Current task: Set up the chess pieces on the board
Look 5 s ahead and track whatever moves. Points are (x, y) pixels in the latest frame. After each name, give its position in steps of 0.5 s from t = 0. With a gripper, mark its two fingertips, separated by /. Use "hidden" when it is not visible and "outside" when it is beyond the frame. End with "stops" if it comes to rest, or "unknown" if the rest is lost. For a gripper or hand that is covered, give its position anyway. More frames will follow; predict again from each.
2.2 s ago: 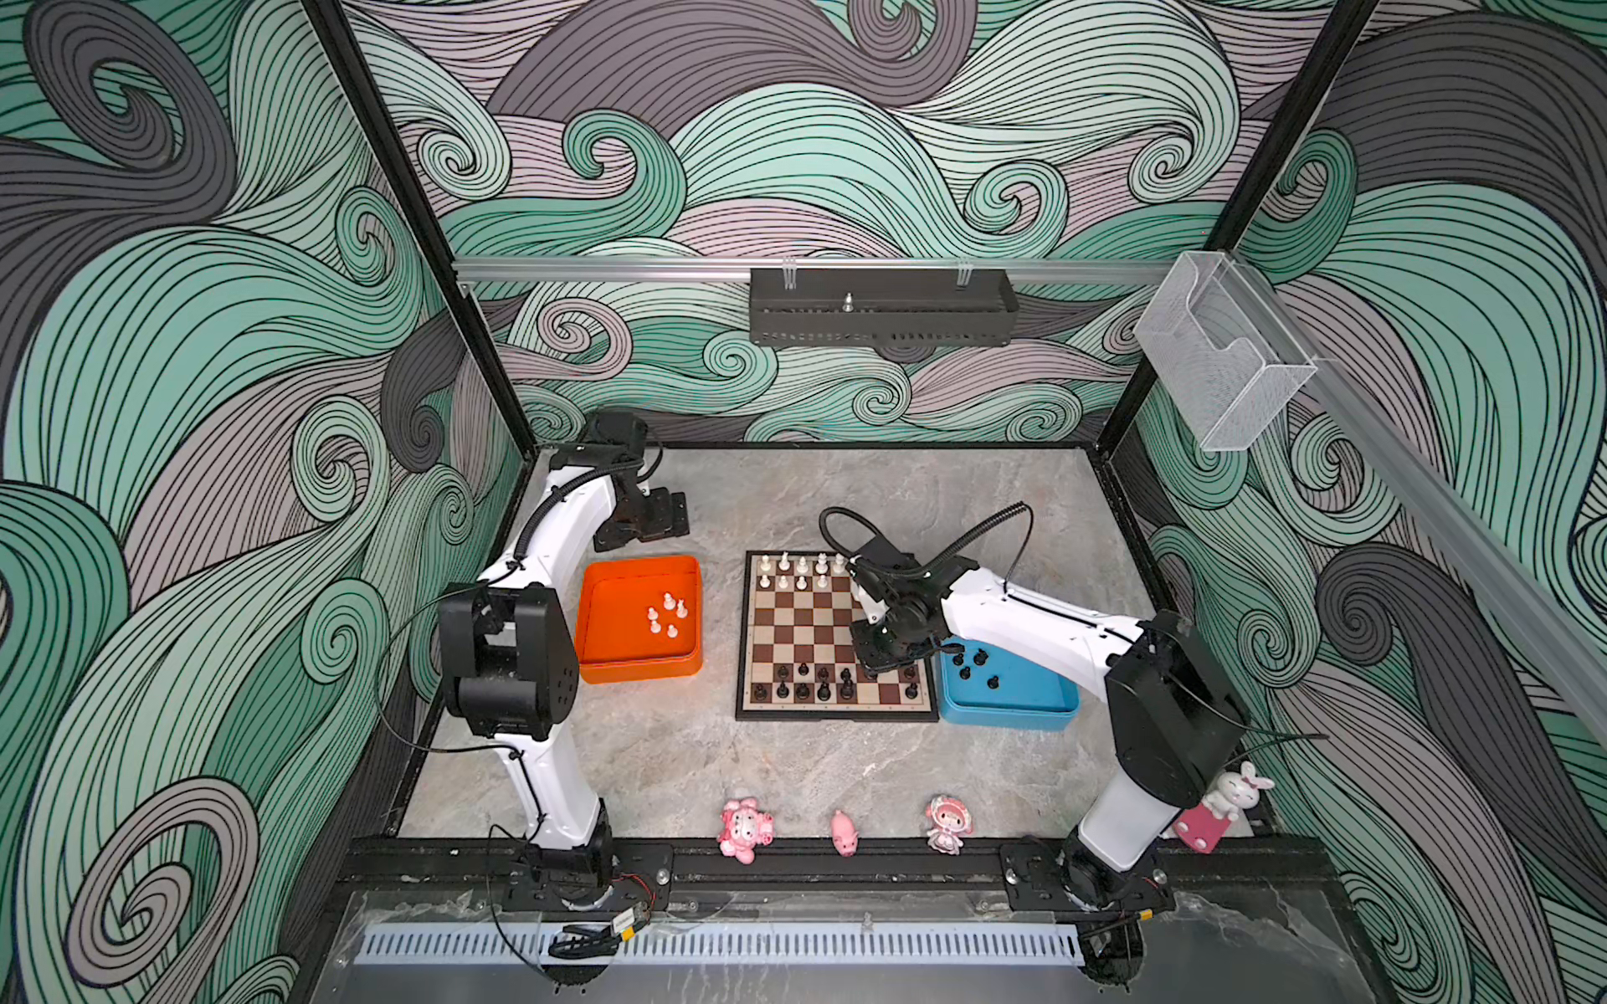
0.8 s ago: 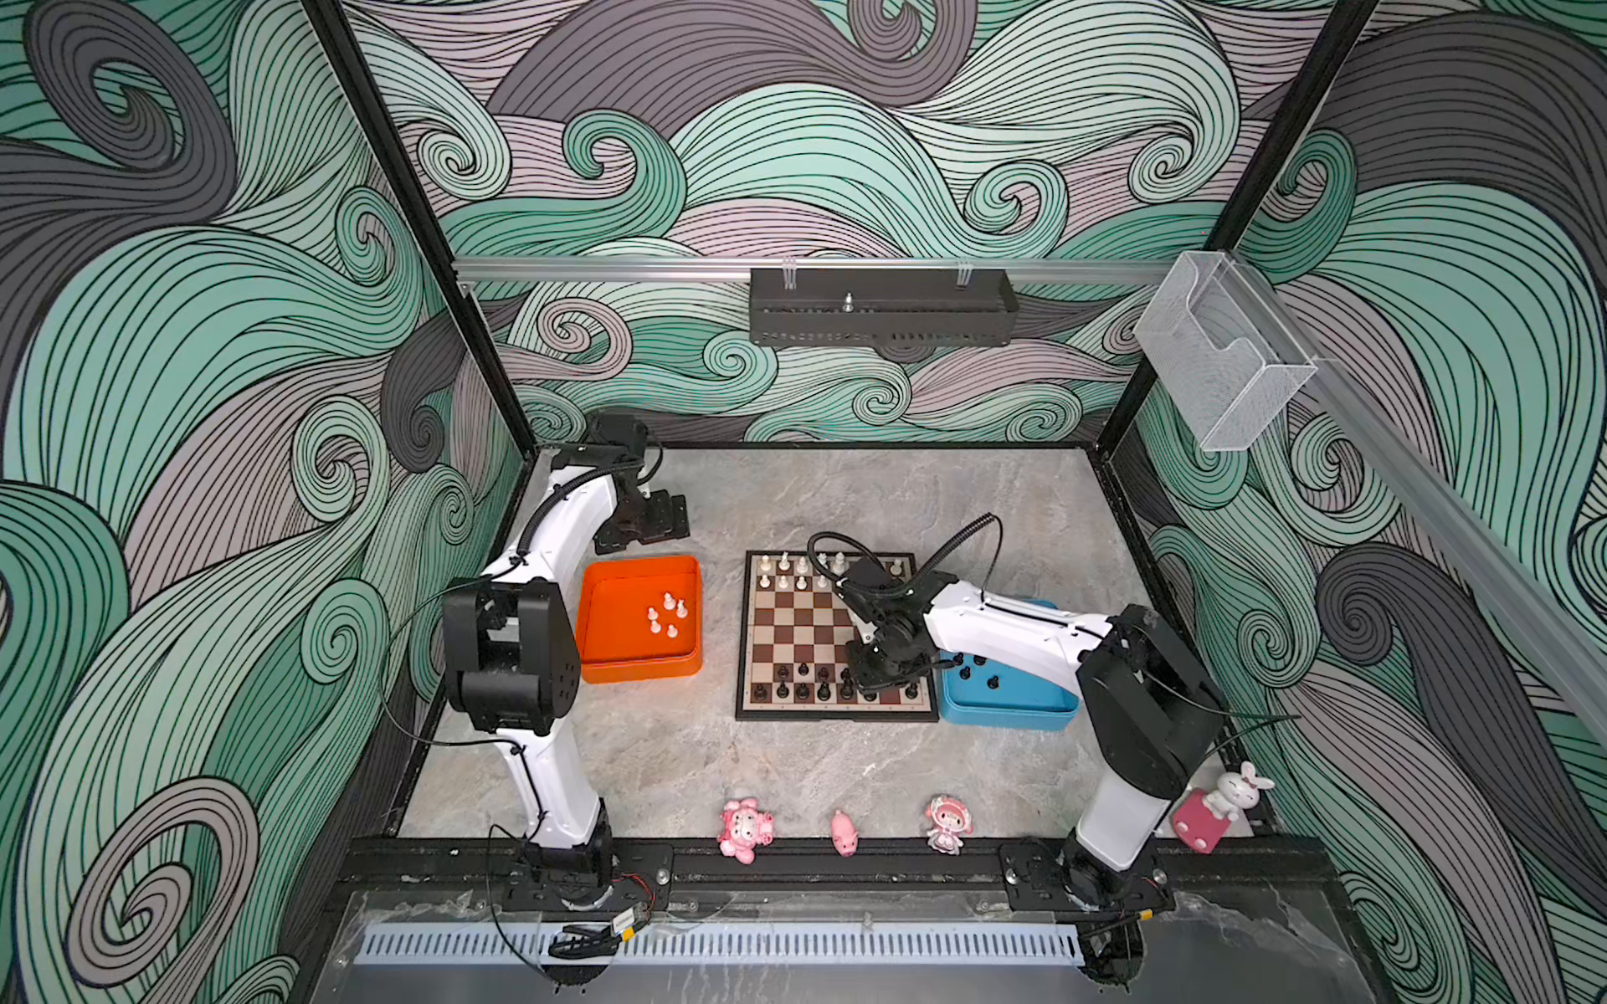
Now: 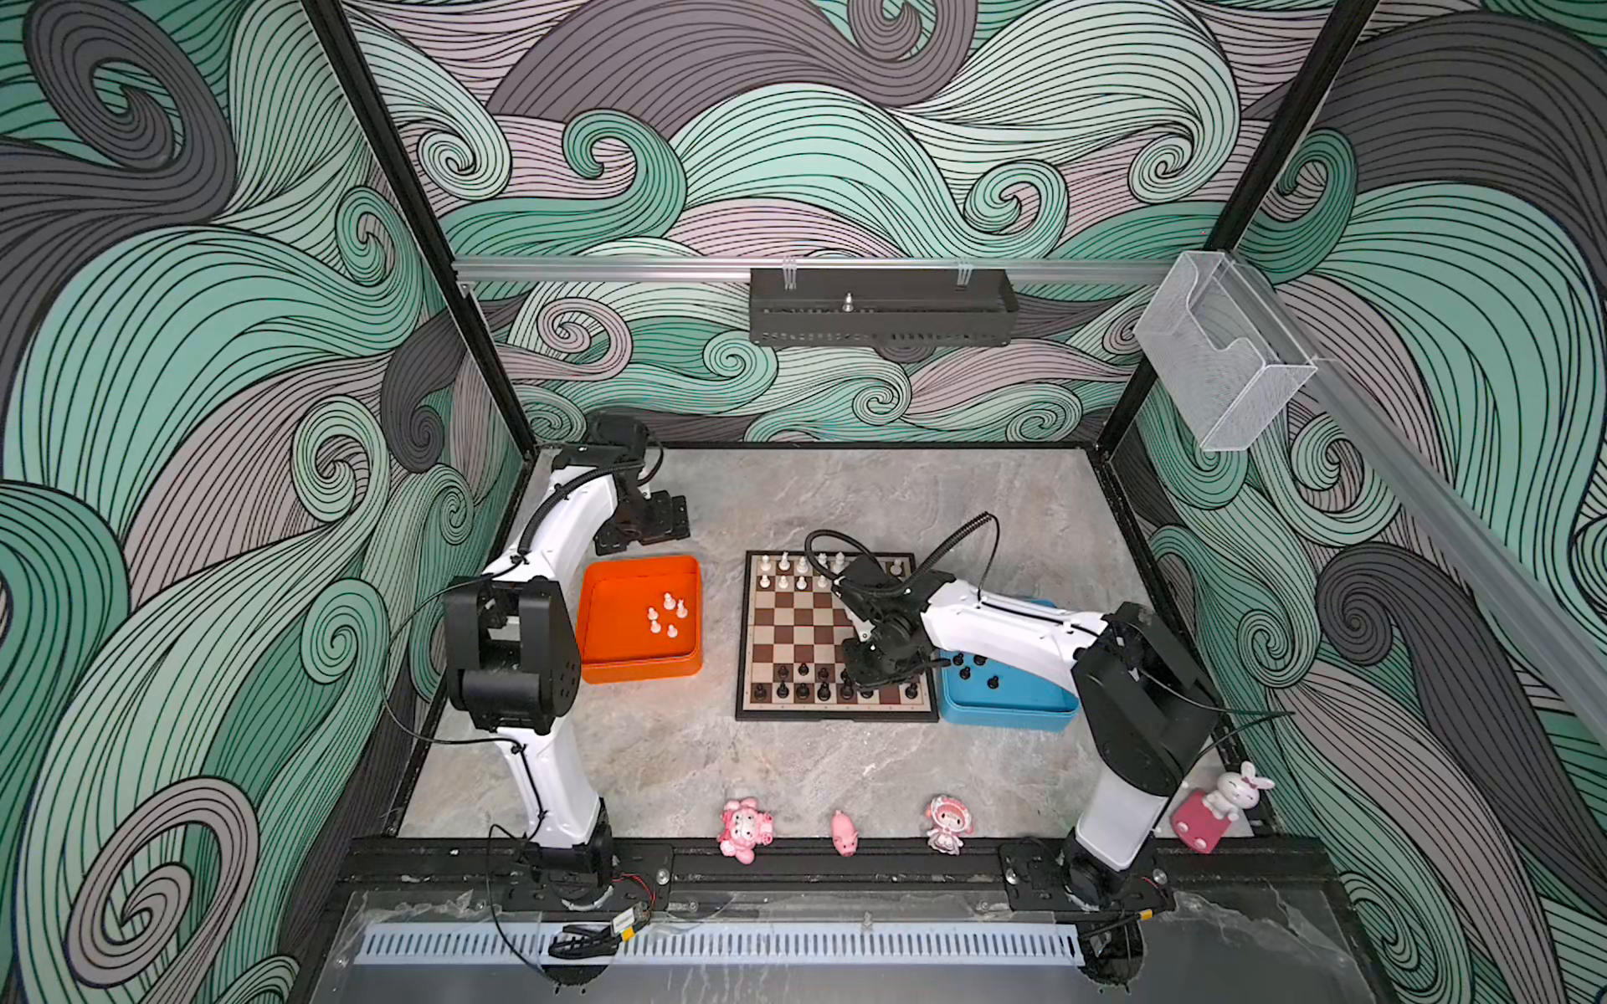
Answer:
robot's left gripper: (626, 547)/(682, 535) (627, 547)/(683, 535) (628, 548)/(684, 535) (628, 548)/(684, 535) (629, 548)/(684, 535) (628, 549)/(684, 535) (681, 528)/(738, 525) (753, 551)/(805, 558) stops
robot's right gripper: (861, 683)/(869, 682) (864, 683)/(872, 682) (863, 684)/(871, 682) (859, 686)/(873, 683) (858, 680)/(876, 676) (872, 648)/(898, 645) (971, 605)/(1035, 617) (987, 651)/(1017, 655) (979, 649)/(999, 652) (977, 653)/(989, 655) (980, 653)/(985, 654)

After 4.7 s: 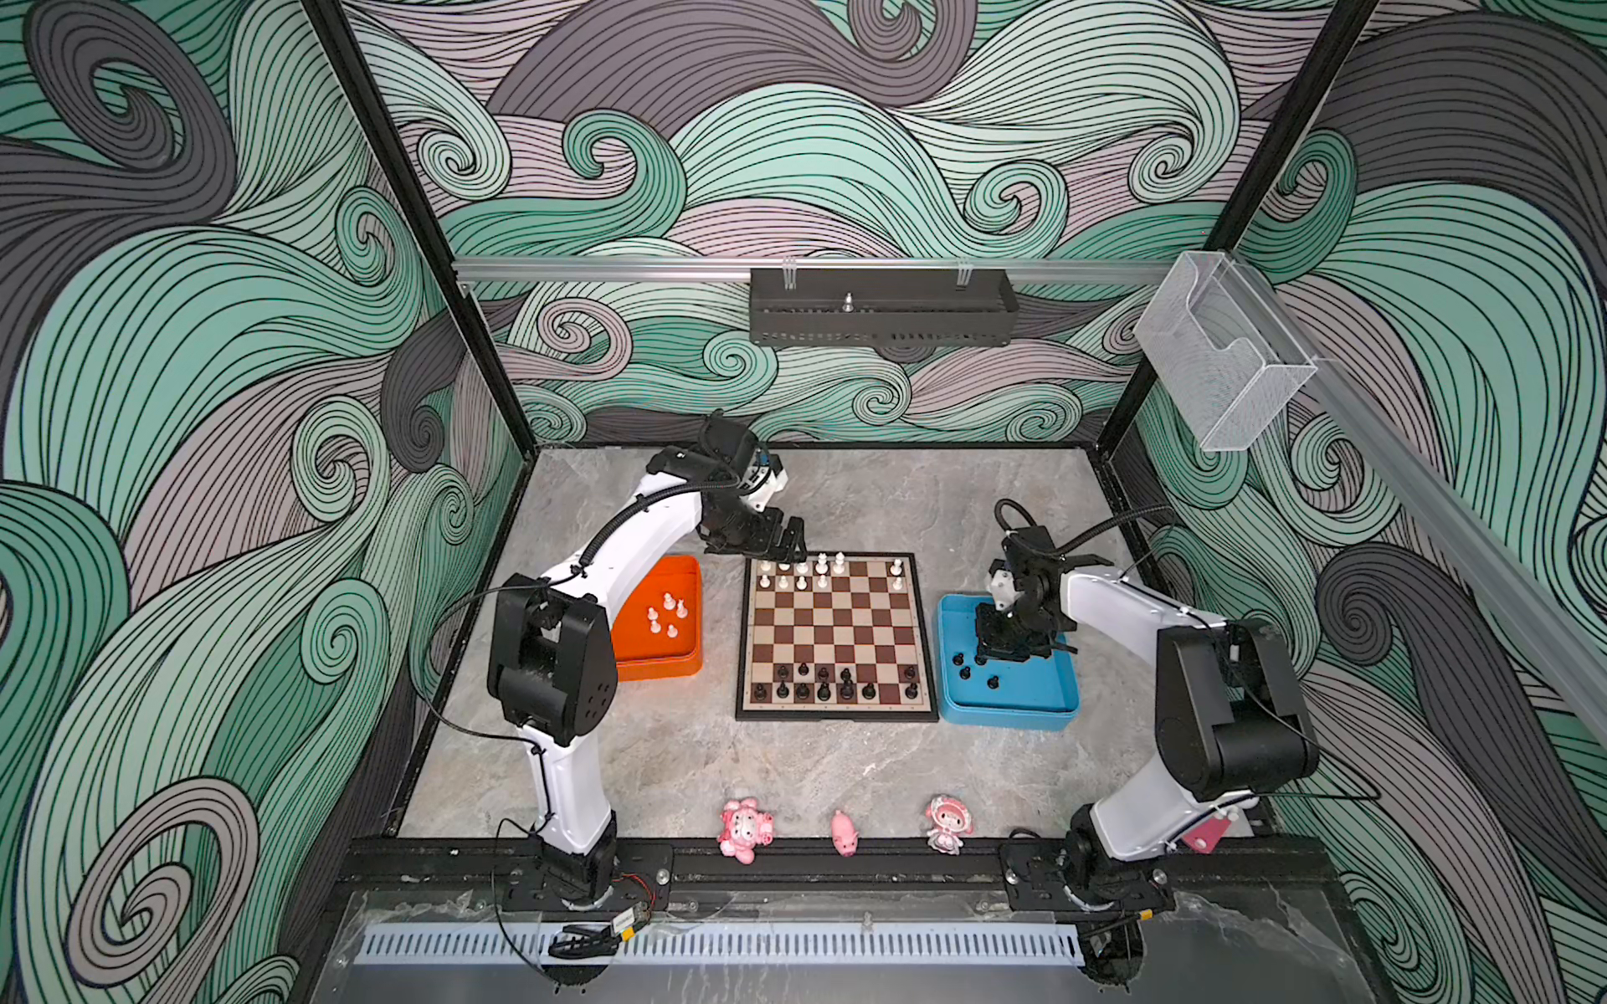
black chess piece: (979, 658) (977, 641) (921, 656) (901, 669) (896, 678) (892, 686) stops
robot's left gripper: (754, 550)/(806, 557) (754, 550)/(806, 557) (720, 538)/(771, 537) stops
robot's right gripper: (978, 653)/(986, 654) (983, 651)/(988, 652) (917, 643)/(921, 642) (891, 678)/(896, 677) stops

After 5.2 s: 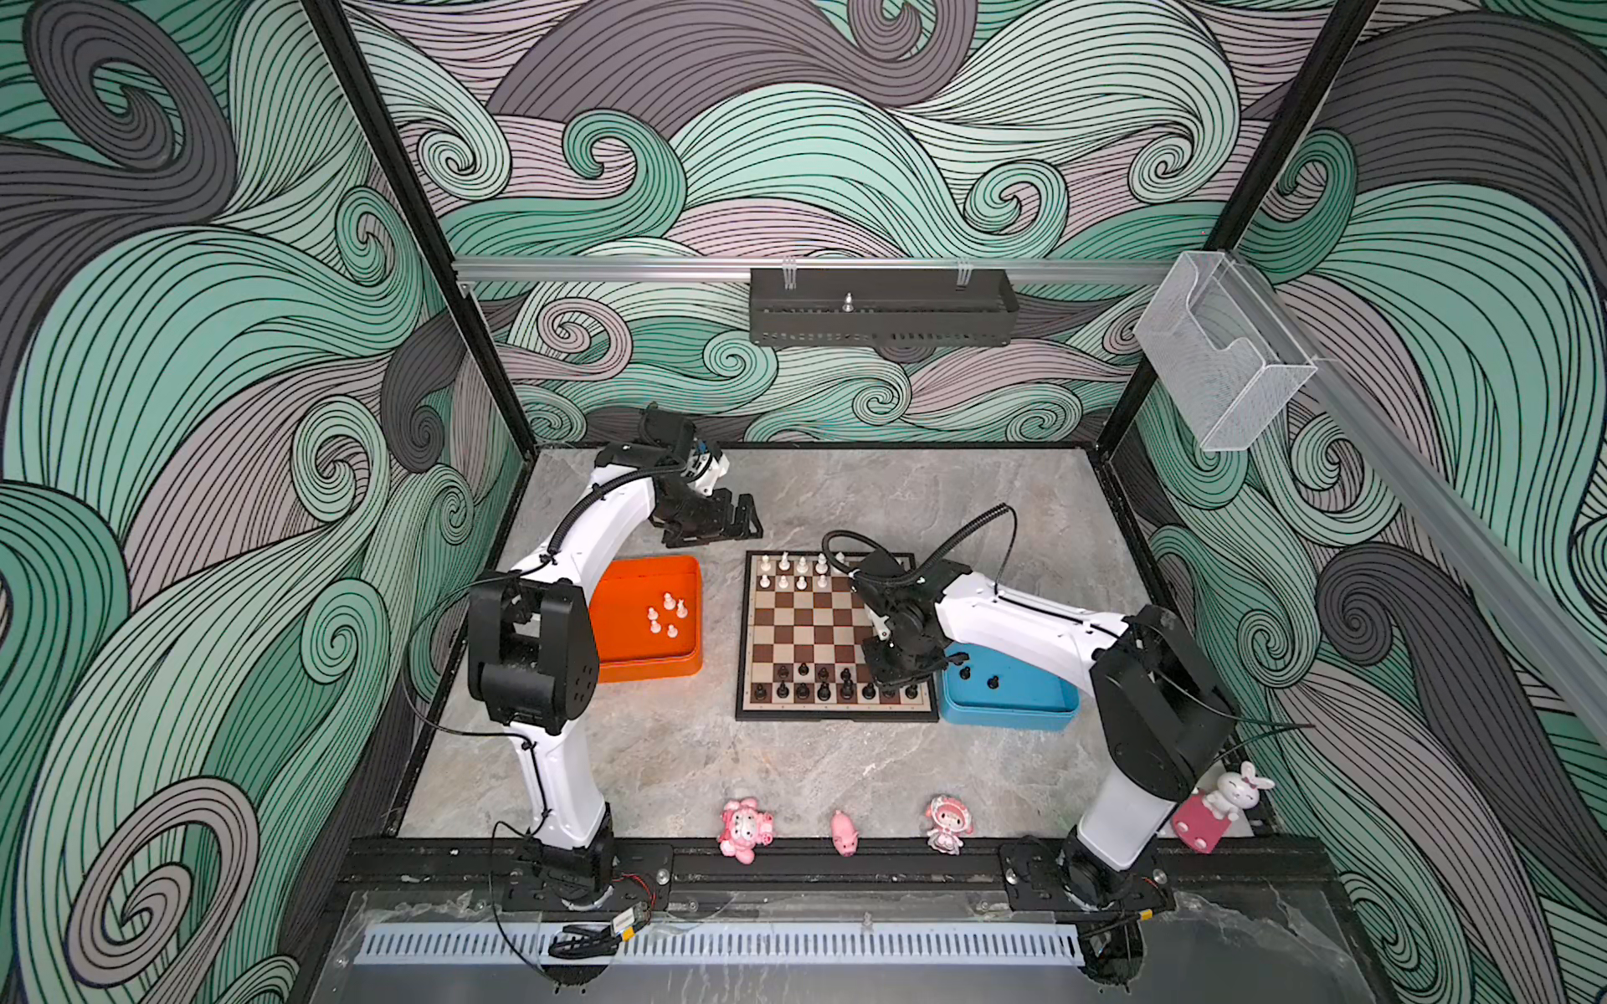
robot's left gripper: (711, 540)/(761, 533) (711, 540)/(761, 533) (691, 545)/(745, 535) (619, 580)/(673, 563) (622, 609)/(664, 598) (632, 615)/(660, 607) (639, 617)/(660, 612) (645, 616)/(656, 613) (648, 616)/(654, 615) (646, 617)/(651, 617) (685, 562)/(689, 562)
robot's right gripper: (886, 683)/(896, 681) (881, 685)/(901, 680) (878, 628)/(926, 620) (928, 575)/(989, 579) (924, 587)/(982, 591) stops

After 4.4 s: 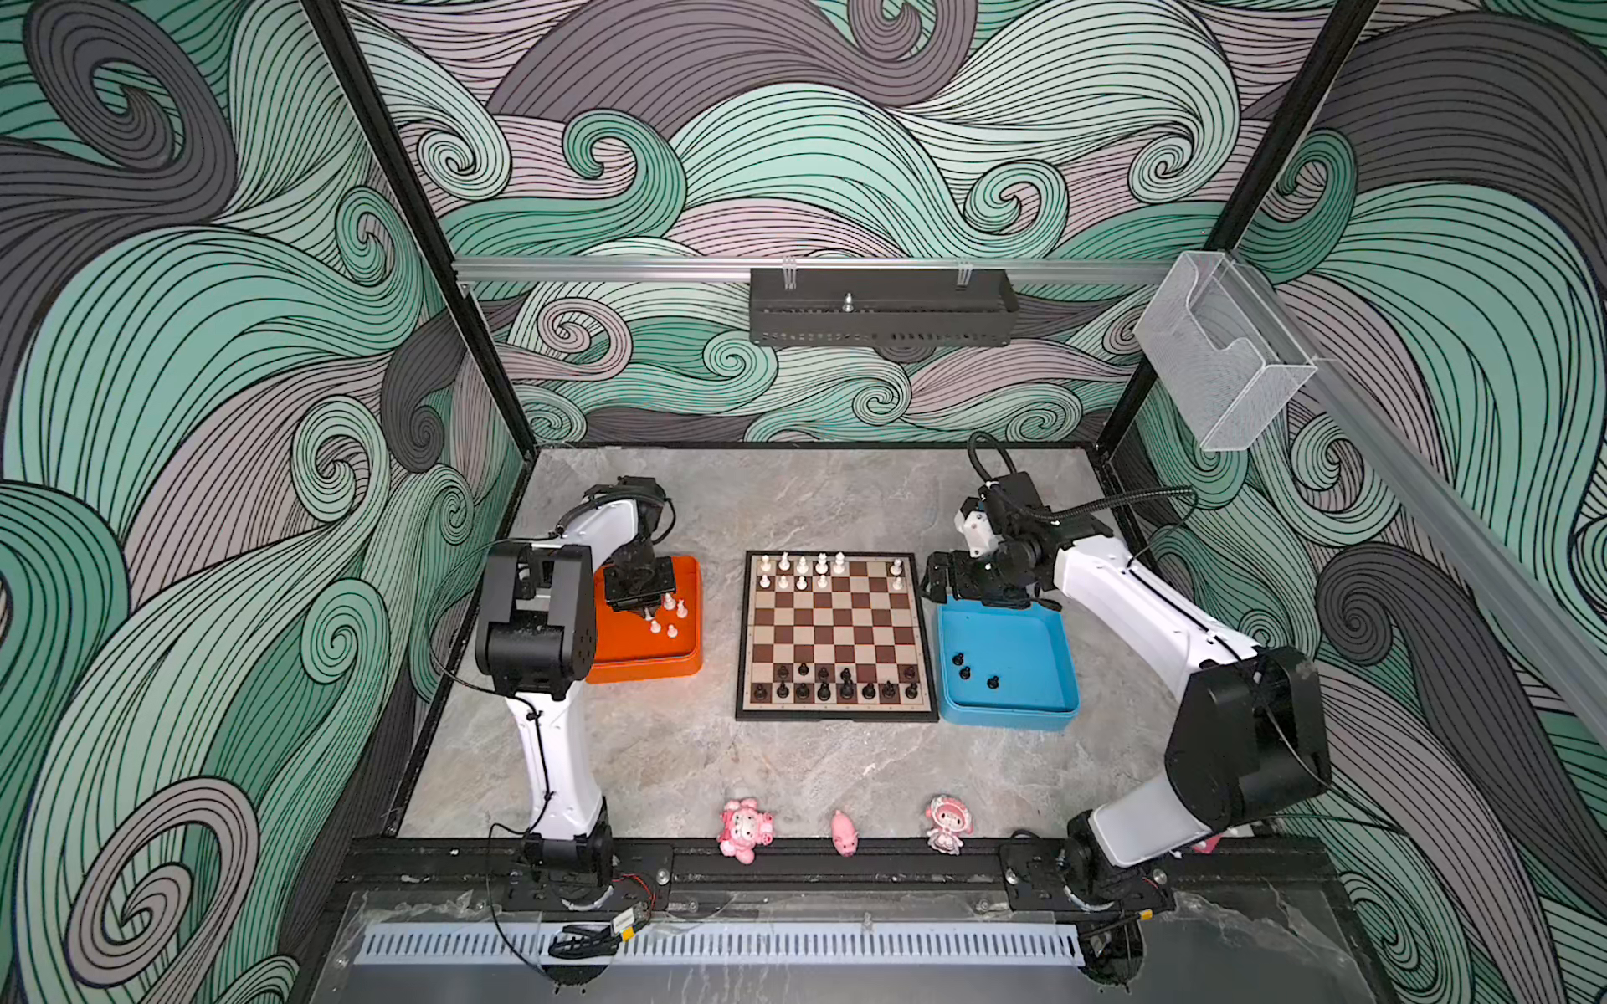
white pawn: (653, 612) hidden hidden hidden hidden (841, 581) stops
robot's left gripper: (647, 616)/(652, 615) (667, 575)/(672, 574) (769, 556)/(773, 557) (824, 576)/(829, 578) (836, 579)/(840, 581) stops

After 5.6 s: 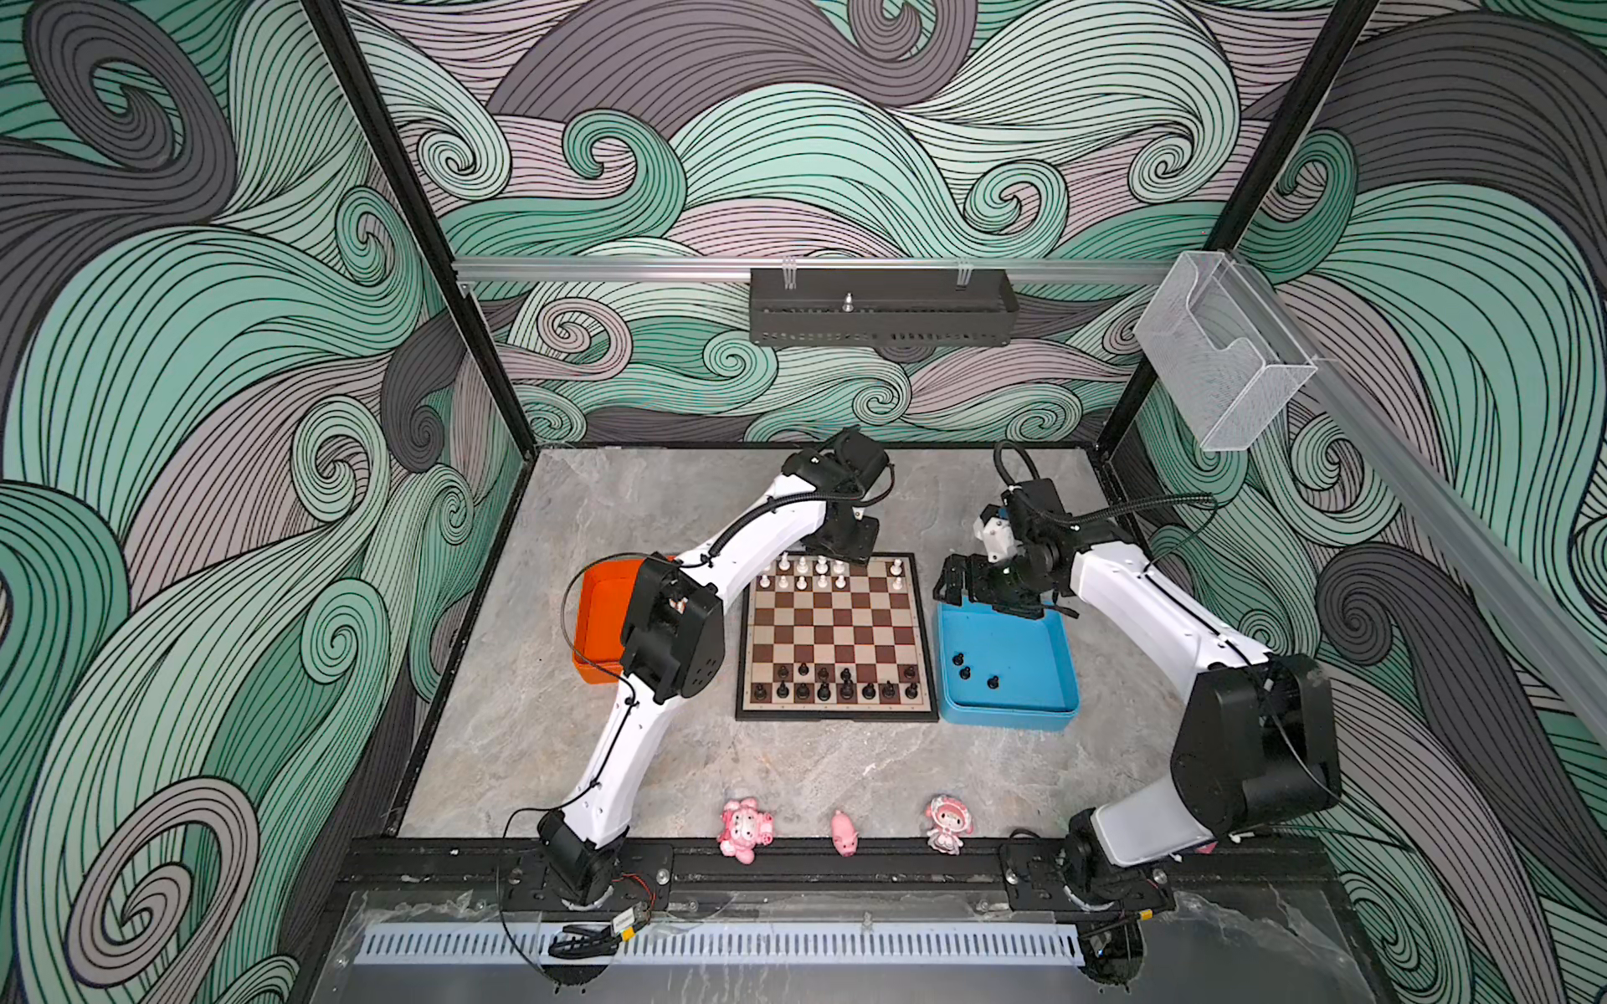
robot's left gripper: (833, 551)/(864, 559) (732, 533)/(794, 541) (607, 601)/(659, 589) (629, 629)/(661, 620) (637, 632)/(661, 625) (642, 631)/(660, 626) (648, 626)/(658, 624) (650, 625)/(658, 623) (683, 556)/(691, 556) (817, 539)/(824, 541) (855, 566)/(862, 568)
robot's right gripper: (936, 595)/(992, 605) (910, 587)/(967, 593) (864, 596)/(920, 595) (868, 594)/(923, 594) (874, 593)/(930, 594) (878, 590)/(933, 592) (881, 593)/(936, 595) (881, 594)/(936, 596) (892, 586)/(947, 590) (929, 573)/(984, 584) (942, 574)/(998, 587)

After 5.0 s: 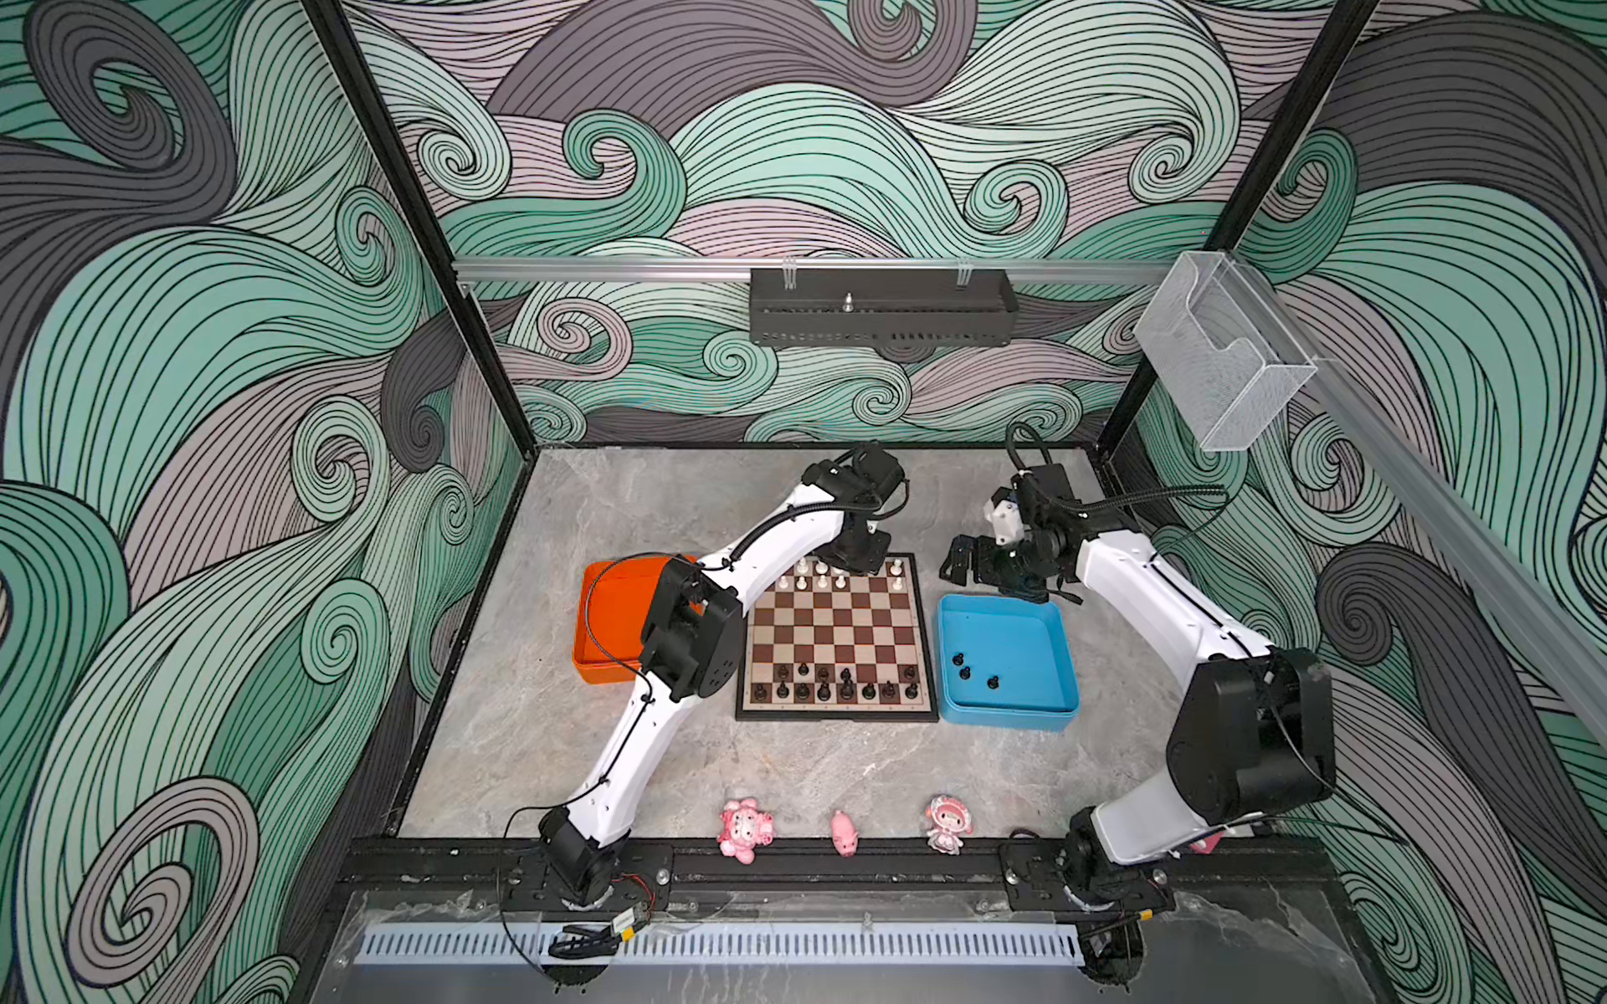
robot's left gripper: (855, 566)/(862, 569) (861, 569)/(869, 572) (860, 575)/(868, 577) (860, 574)/(867, 577) (859, 575)/(866, 577) (858, 577)/(862, 579) (859, 579)/(864, 580) (860, 580)/(864, 582) (853, 580)/(869, 586) (857, 565)/(874, 571) (822, 514)/(879, 532)

